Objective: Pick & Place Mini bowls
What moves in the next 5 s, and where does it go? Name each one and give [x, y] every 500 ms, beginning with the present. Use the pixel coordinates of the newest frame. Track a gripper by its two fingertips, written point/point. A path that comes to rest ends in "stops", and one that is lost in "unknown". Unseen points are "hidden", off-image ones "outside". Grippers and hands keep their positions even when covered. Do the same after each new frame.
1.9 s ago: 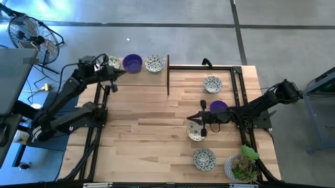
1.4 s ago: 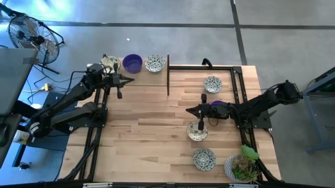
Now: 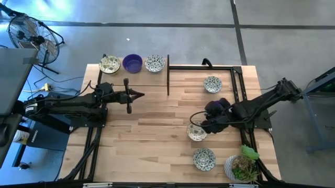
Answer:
white bowl with dark leaf pattern: [213, 84] [213, 84] [213, 84] [213, 84] [213, 84] [213, 84] [195, 90] [176, 104] [162, 111] [158, 113] [158, 114]
robot's right gripper: [205, 114]/[207, 112] [207, 105]/[212, 102] [202, 88]/[207, 84] [204, 89]/[209, 84] [205, 93]/[209, 89] [207, 91]/[207, 90] [188, 98]/[188, 97] [169, 118]/[169, 117] [159, 120]/[160, 119] [157, 123]/[157, 118] [160, 123]/[160, 119]

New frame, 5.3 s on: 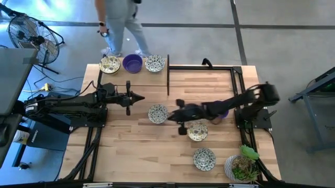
robot's left gripper: [145, 98]/[145, 98] [145, 100]/[145, 100] [150, 103]/[150, 103] [150, 114]/[149, 116] [153, 117]/[151, 121] [156, 119]/[155, 123] [157, 119]/[156, 123] [157, 117]/[156, 121] [157, 118]/[156, 123] stops
robot's right gripper: [168, 119]/[168, 119] [187, 110]/[187, 110] [191, 105]/[191, 105] stops

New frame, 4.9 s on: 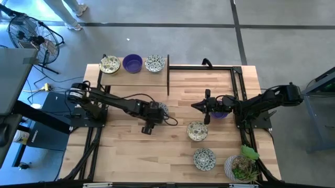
white bowl with dark leaf pattern: [159, 112] [159, 112] [158, 109] [157, 107] [154, 83] [153, 62] [154, 57] [155, 58] stops
robot's left gripper: [158, 117]/[156, 124] [157, 119]/[156, 122] [154, 119]/[154, 119] [154, 116]/[154, 116] [158, 97]/[158, 97] [153, 71]/[153, 72] [153, 65]/[153, 66] [155, 65]/[155, 66] [155, 69]/[155, 69] [155, 67]/[155, 69] [153, 66]/[153, 70]

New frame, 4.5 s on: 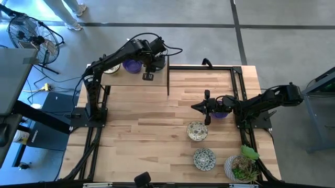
robot's left gripper: [155, 67]/[155, 69] [153, 66]/[153, 70] [154, 66]/[153, 70] [153, 65]/[152, 70] [154, 67]/[154, 69] [155, 69]/[155, 69] [154, 68]/[154, 68] [163, 58]/[163, 58] [162, 68]/[162, 68] [161, 86]/[161, 87] [158, 92]/[158, 92]

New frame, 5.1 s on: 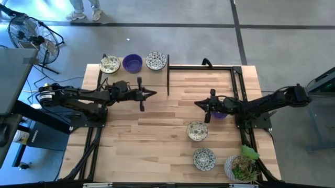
purple bowl: [219, 109] [219, 109] [219, 109] [219, 109] [219, 109] [219, 109] [218, 109] [207, 107] [176, 109] [163, 111] [160, 112]
robot's left gripper: [157, 93]/[157, 93] [153, 90]/[153, 90] [153, 92]/[153, 92] [153, 92]/[153, 92] [153, 92]/[153, 92] [153, 93]/[153, 93] [153, 93]/[153, 93] [152, 95]/[152, 95] stops
robot's right gripper: [194, 103]/[194, 103] [197, 103]/[197, 102] [205, 110]/[206, 107] [208, 118]/[210, 113] [211, 119]/[213, 113] [215, 119]/[218, 113] [215, 117]/[215, 116] [206, 113]/[206, 113] [173, 116]/[173, 116] [165, 122]/[165, 121] [167, 119]/[166, 115]

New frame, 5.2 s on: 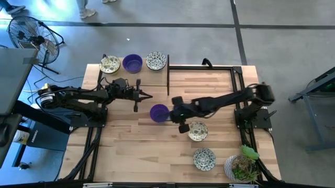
purple bowl: [160, 113] [160, 113] [160, 113] [160, 113] [160, 113] [160, 113] [160, 113] [160, 112] [158, 108] [149, 91] [137, 70]
robot's left gripper: [153, 97]/[153, 97] [156, 104]/[156, 104] [153, 114]/[152, 116] [157, 117]/[156, 121] [159, 119]/[158, 123] [161, 118]/[160, 123] [161, 119]/[160, 123] [160, 120]/[160, 121] [155, 118]/[155, 118] [150, 106]/[150, 106] [139, 79]/[139, 79]
robot's right gripper: [171, 118]/[171, 115] [186, 106]/[186, 106] [192, 104]/[192, 104] stops

